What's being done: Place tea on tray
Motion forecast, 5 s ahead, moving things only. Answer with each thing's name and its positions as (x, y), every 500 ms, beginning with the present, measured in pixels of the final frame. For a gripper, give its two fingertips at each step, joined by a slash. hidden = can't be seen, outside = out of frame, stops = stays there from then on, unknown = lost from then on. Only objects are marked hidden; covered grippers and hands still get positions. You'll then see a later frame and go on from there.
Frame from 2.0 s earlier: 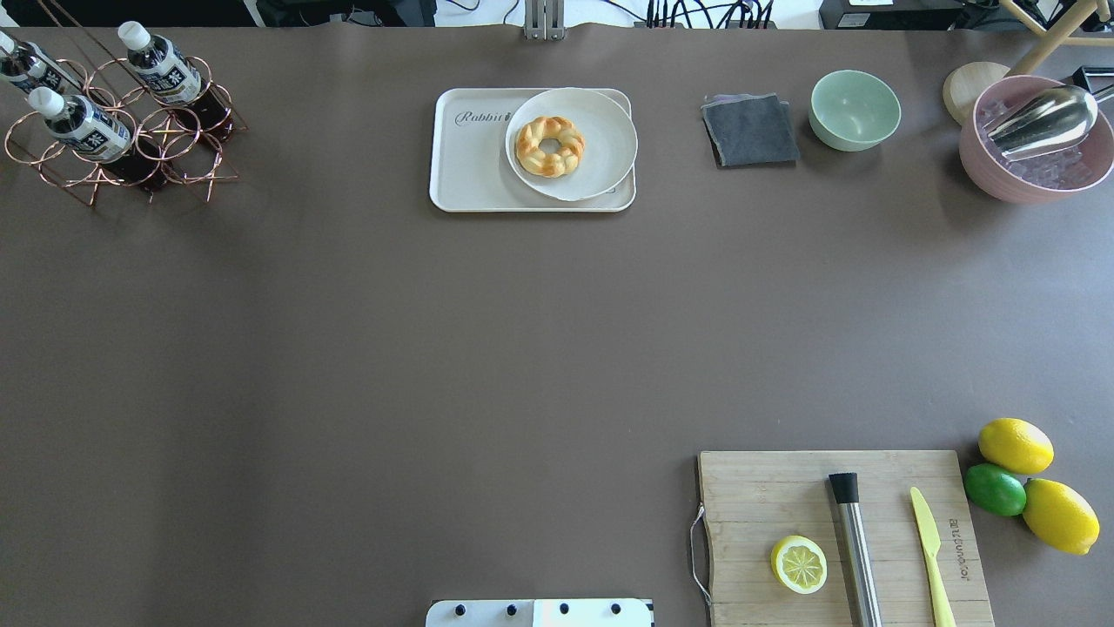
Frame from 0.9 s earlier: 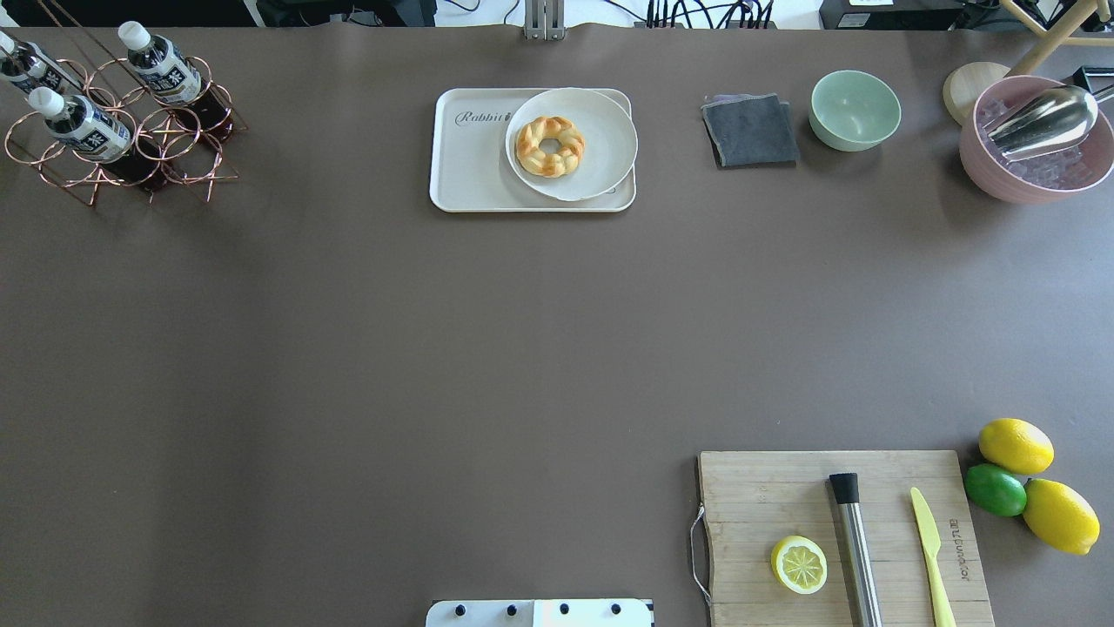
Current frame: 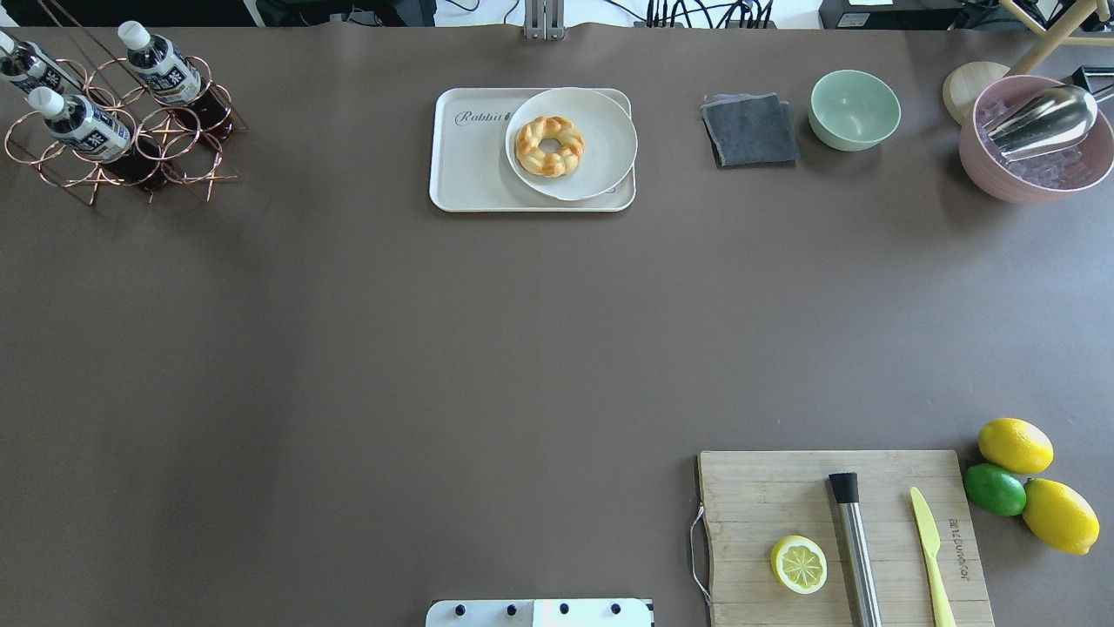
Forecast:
tea bottle with white cap: (99, 141) (99, 141) (99, 141) (99, 141) (99, 141) (99, 141) (99, 141) (98, 138) (95, 127) (60, 38) (64, 7)
tea bottle with white cap: (47, 84) (47, 84) (47, 84) (47, 84) (47, 84) (47, 84) (47, 84) (47, 84) (48, 85) (57, 102) (60, 108)
robot's left gripper: outside outside/(9, 176) outside/(52, 123) (9, 111)/(77, 123) (27, 110)/(87, 121) (32, 108)/(88, 118) (24, 104)/(79, 117) (31, 103)/(69, 112) (33, 87)/(57, 92) outside outside

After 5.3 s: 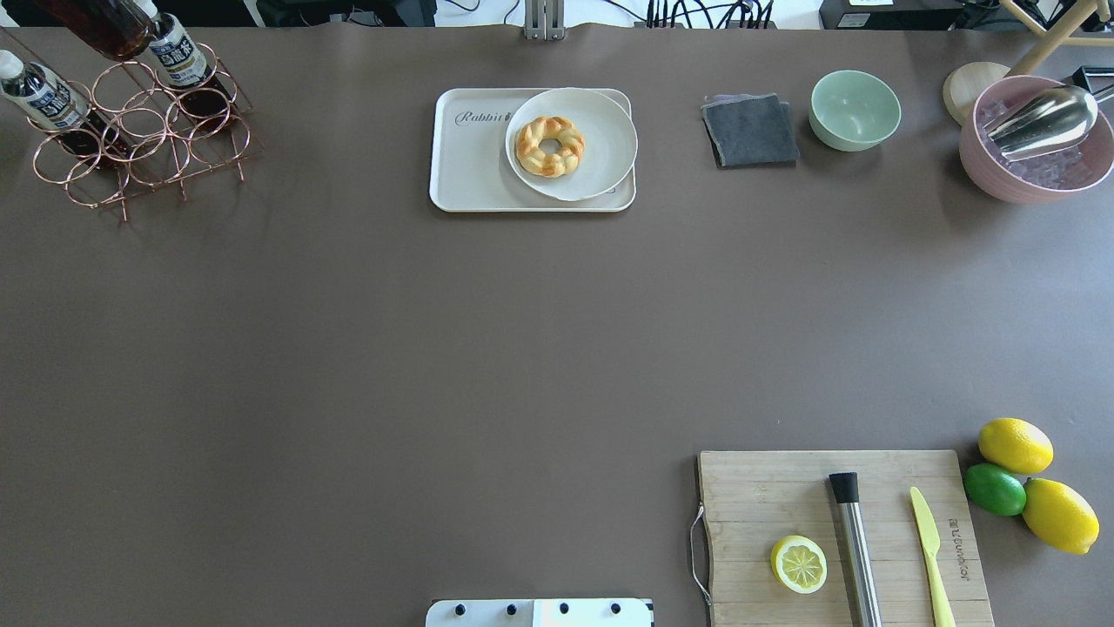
tea bottle with white cap: (73, 0) (244, 69) (376, 192) (467, 313) hidden hidden hidden (508, 359) stops
robot's left gripper: outside outside (325, 130)/(356, 124) (431, 286)/(461, 280) (472, 332)/(500, 327) (471, 334)/(504, 329) (445, 332)/(527, 322) (373, 264)/(462, 269) (199, 165)/(283, 189) (73, 166)/(142, 193) outside/(43, 199)
robot's right gripper: outside outside outside outside outside outside outside (1009, 213)/(1067, 206) (698, 255)/(772, 260) (512, 347)/(601, 350) (449, 360)/(536, 360)

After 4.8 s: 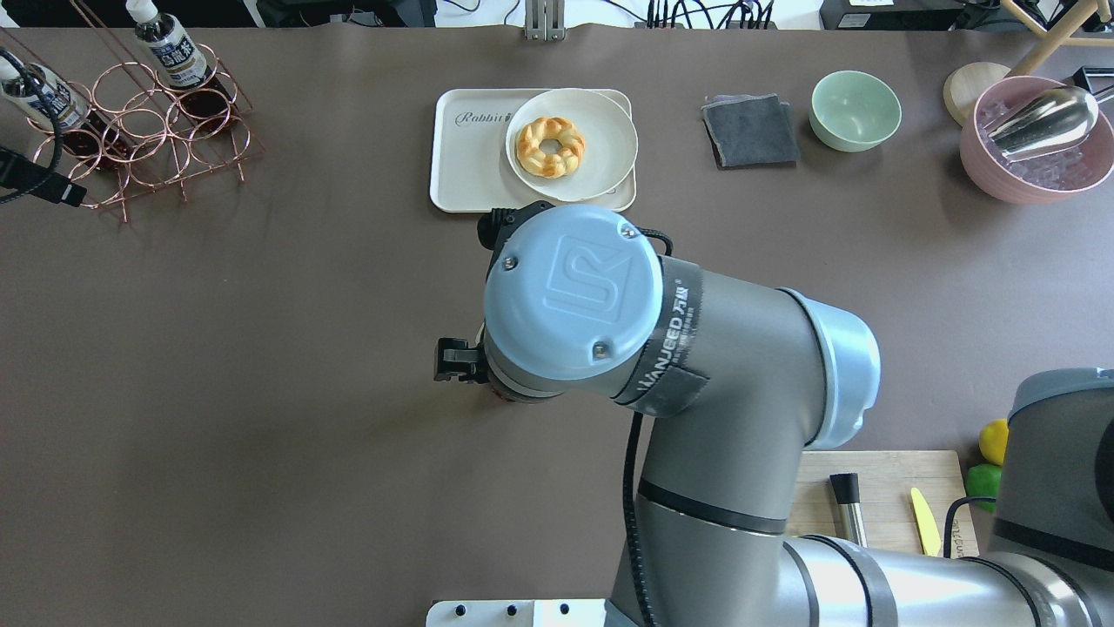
tea bottle with white cap: (508, 359) (508, 359) (508, 359) (506, 356) (505, 354) hidden hidden hidden hidden (473, 96) (473, 96)
robot's left gripper: (5, 166)/(72, 196) outside/(35, 200) outside/(34, 199) outside/(35, 198) outside/(36, 198) outside/(35, 199) outside/(32, 200) outside/(36, 196) outside/(39, 194) outside/(45, 189) outside/(15, 188)
robot's right gripper: (469, 374)/(559, 374) (455, 341)/(537, 338) (462, 333)/(532, 329) (481, 334)/(514, 332) (478, 281)/(509, 279) (429, 137)/(458, 136) (436, 74)/(462, 74) (450, 60)/(475, 60) (434, 54)/(475, 55) (405, 34)/(479, 37) (525, 42)/(602, 38)

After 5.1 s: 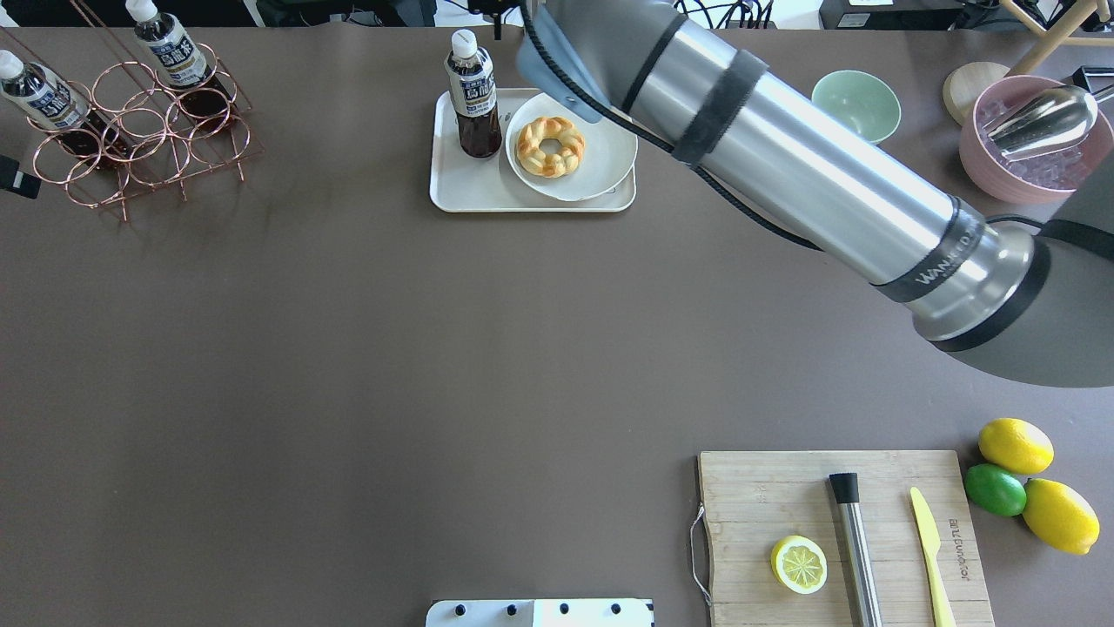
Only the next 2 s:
robot's right gripper: (592, 50)/(666, 42) (886, 61)/(949, 38) outside outside outside

